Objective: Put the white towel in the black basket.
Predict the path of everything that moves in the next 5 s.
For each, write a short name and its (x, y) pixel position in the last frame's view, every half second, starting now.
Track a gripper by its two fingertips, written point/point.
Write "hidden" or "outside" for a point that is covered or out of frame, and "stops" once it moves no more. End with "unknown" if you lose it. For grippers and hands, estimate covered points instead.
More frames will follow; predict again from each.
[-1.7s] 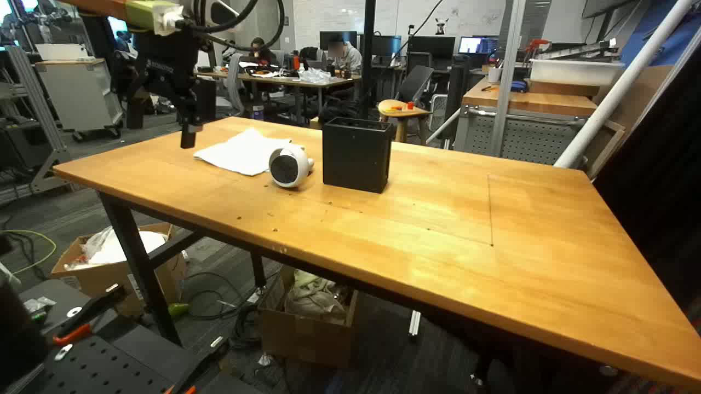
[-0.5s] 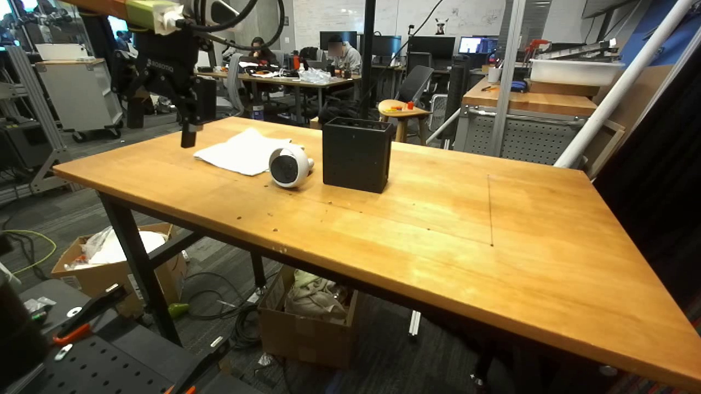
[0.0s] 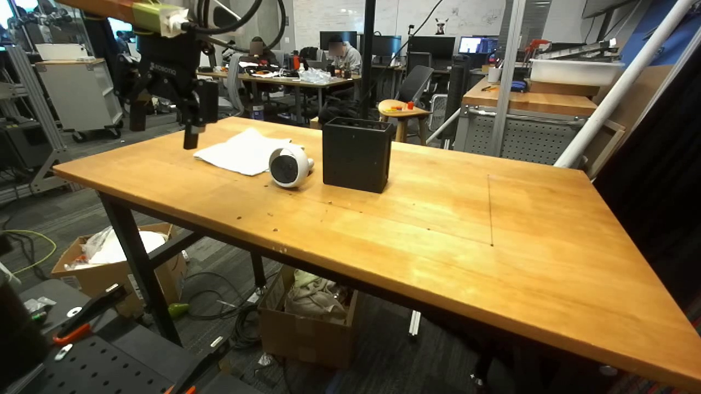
white towel: (244, 152) (244, 152) (244, 152) (244, 152) (244, 152) (245, 152) (249, 153) (254, 153) (259, 145) (256, 107) (278, 81)
gripper: (190, 148)/(140, 133) (224, 124)/(175, 120) (265, 102)/(223, 105) (276, 102)/(241, 107) (263, 122)/(231, 126) (273, 149)/(242, 152) (273, 158)/(251, 160) (270, 160)/(264, 161) (268, 146)/(268, 146) (259, 99)/(259, 99) (282, 63)/(282, 63)

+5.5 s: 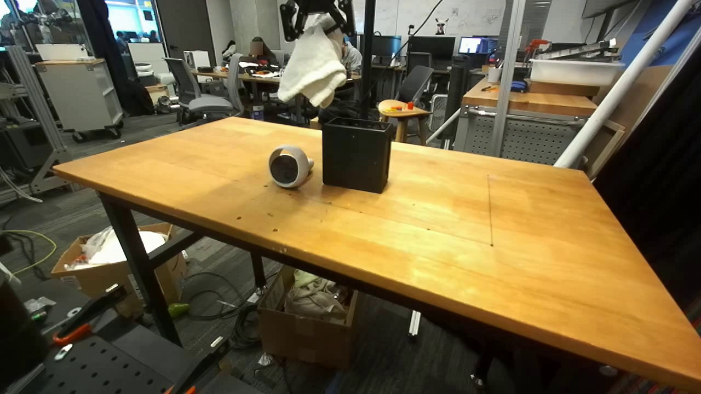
white towel: (312, 66) (340, 88) (352, 107) (359, 134) (362, 133) (364, 132) (365, 132) (367, 130) (359, 126) (353, 123) (352, 120)
gripper: (324, 59)/(324, 59) (349, 80)/(349, 80) (359, 97)/(359, 97) (354, 130)/(354, 130) (352, 141)/(352, 141) (351, 143)/(351, 143) (350, 144)/(350, 144) (360, 148)/(340, 144) (368, 134)/(328, 130) (363, 121)/(321, 120) (370, 99)/(327, 103)

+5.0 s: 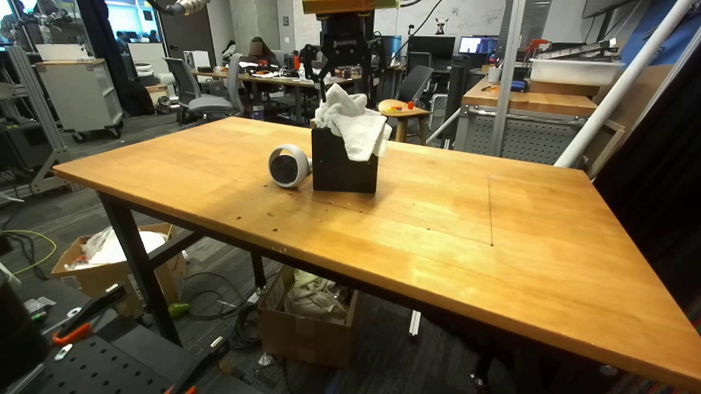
gripper: (370, 99)/(327, 103) (361, 91)/(335, 95) (349, 102)/(348, 102) (355, 119)/(355, 119) (353, 139)/(352, 139) (350, 159)/(350, 159) (349, 159)/(349, 159) (352, 146)/(352, 146) (351, 115)/(350, 115) (351, 84)/(350, 85) (351, 87)/(350, 87)

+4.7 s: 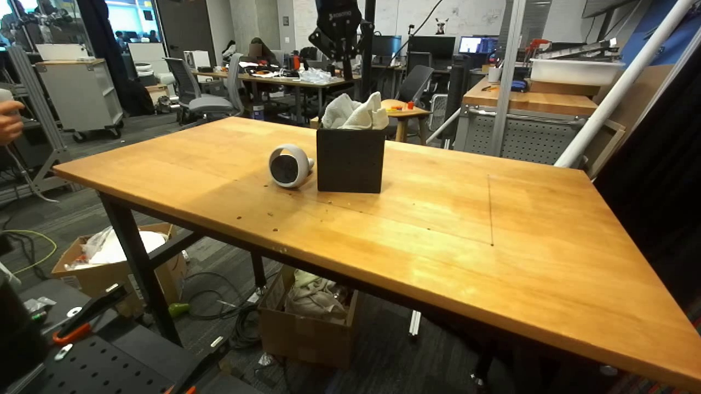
white towel: (355, 118) (355, 118) (355, 119) (356, 127) (357, 134) hidden hidden hidden hidden hidden hidden
gripper: (350, 81)/(349, 81) (351, 93)/(351, 93) (350, 105)/(350, 105) (348, 126)/(348, 126) (347, 146)/(346, 146) (343, 167)/(342, 167) (341, 169)/(340, 169) (337, 163)/(337, 163) (332, 132)/(331, 132) (331, 100)/(331, 100) (329, 97)/(319, 98)

